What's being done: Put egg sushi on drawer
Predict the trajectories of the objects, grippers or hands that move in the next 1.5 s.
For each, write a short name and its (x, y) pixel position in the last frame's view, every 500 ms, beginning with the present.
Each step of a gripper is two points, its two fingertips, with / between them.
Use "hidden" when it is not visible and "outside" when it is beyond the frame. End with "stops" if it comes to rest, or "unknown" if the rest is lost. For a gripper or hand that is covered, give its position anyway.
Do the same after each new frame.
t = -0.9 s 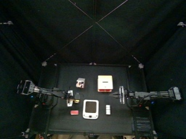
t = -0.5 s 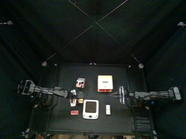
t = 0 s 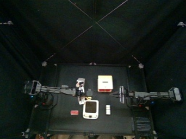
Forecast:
egg sushi: (88, 97) (98, 87) (104, 81) (106, 79)
left gripper: (90, 98)/(90, 95) (101, 87)/(99, 84) (106, 82)/(104, 78) (108, 80)/(106, 76)

